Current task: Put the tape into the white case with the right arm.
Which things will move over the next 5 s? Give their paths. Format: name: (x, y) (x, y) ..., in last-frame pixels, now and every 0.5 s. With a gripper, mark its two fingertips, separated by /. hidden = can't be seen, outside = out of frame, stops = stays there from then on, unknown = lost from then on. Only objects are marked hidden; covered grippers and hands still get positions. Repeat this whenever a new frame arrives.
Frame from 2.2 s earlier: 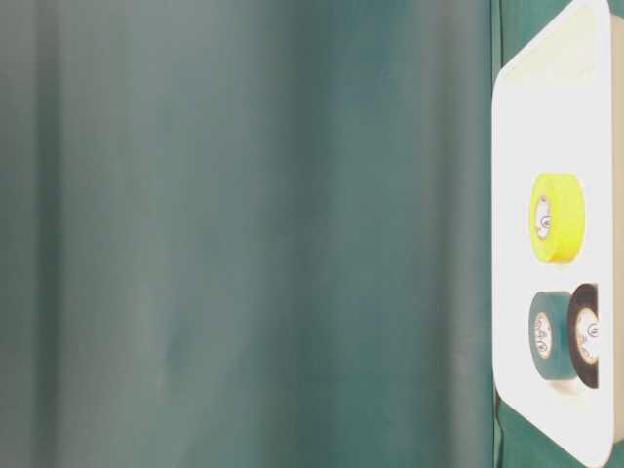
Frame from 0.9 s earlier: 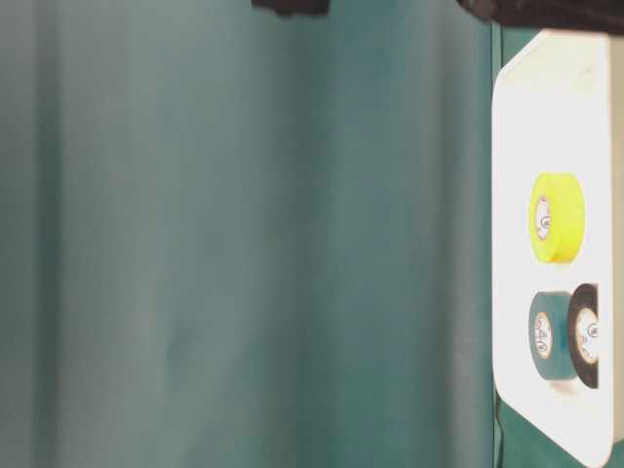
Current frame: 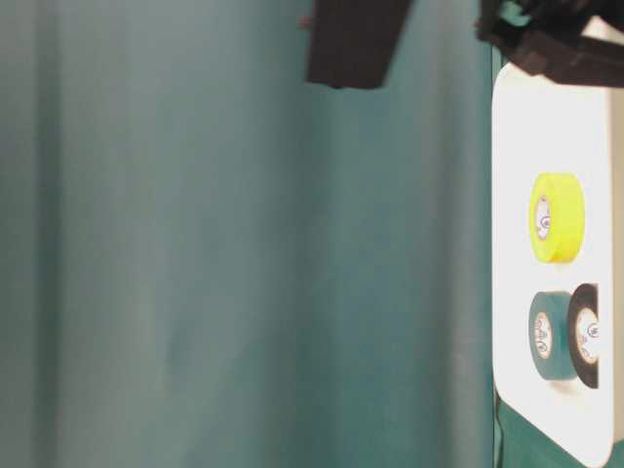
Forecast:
blue tape roll: hidden hidden hidden hidden (593, 123) (542, 117) (515, 114) (512, 116) (565, 129) stops
yellow tape roll: (557, 217) (557, 217) (557, 217) (557, 217) (557, 217) (557, 217) (557, 217) (556, 225) (554, 246) stops
robot's right gripper: outside outside outside outside outside (544, 111)/(537, 113) (505, 113)/(500, 112) (509, 112)/(505, 111) (521, 114)/(491, 107) (536, 72)/(504, 70) outside

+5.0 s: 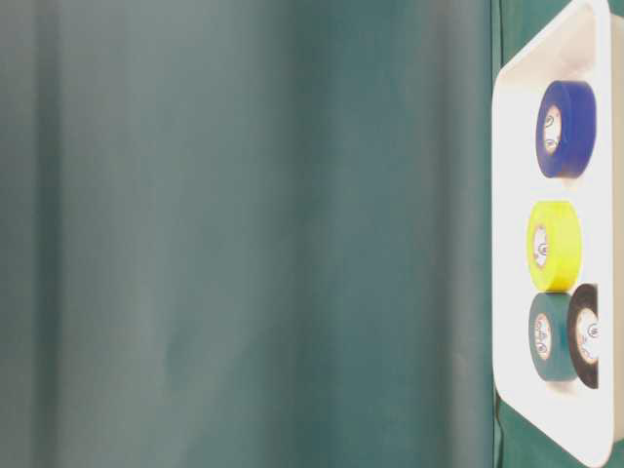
robot's right gripper: outside outside outside outside outside/(567, 35) outside outside outside outside outside outside

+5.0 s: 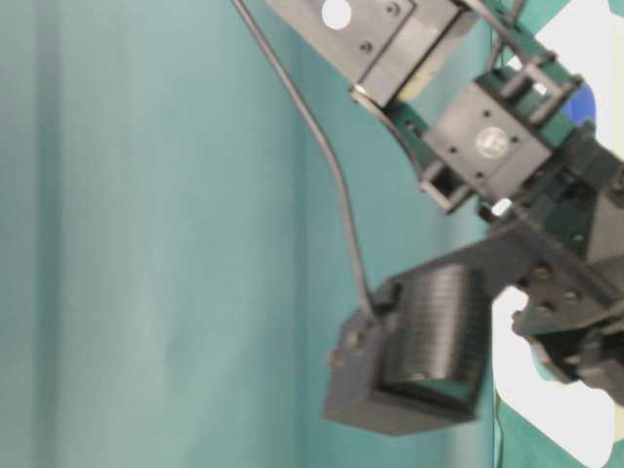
red tape roll: hidden hidden hidden (556, 374) (549, 327) (551, 243) (556, 236) (595, 225) stops
robot's right gripper: outside outside outside (580, 384)/(572, 380) (554, 344)/(547, 340) (561, 242)/(554, 241) (571, 230)/(563, 229) (590, 229)/(540, 222) (565, 127)/(517, 132) outside outside

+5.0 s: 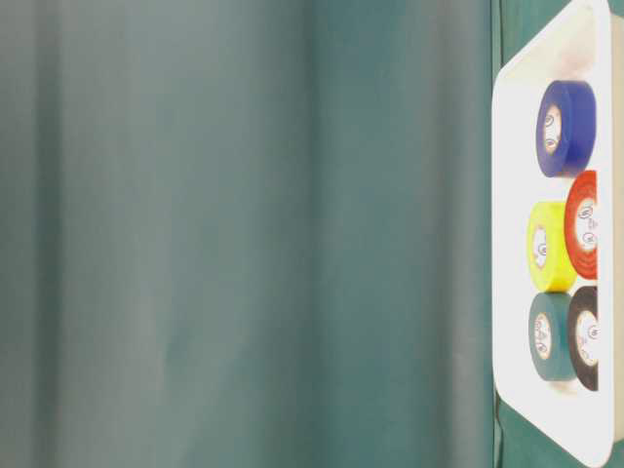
white tape roll: hidden hidden hidden hidden hidden hidden hidden hidden hidden (609, 27) (564, 59)
robot's right gripper: outside outside outside outside outside outside outside outside outside (601, 29)/(590, 38) (492, 100)/(486, 101)

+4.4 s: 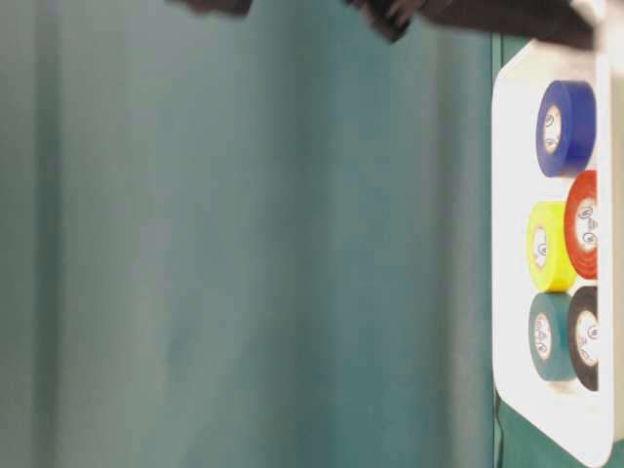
white tape roll: (616, 21) (571, 54) (526, 86) (578, 108) (595, 113) stops
robot's right gripper: outside (498, 98)/(491, 100) (489, 100)/(483, 101) (503, 95)/(475, 99) (526, 72)/(481, 82) outside outside outside outside outside outside

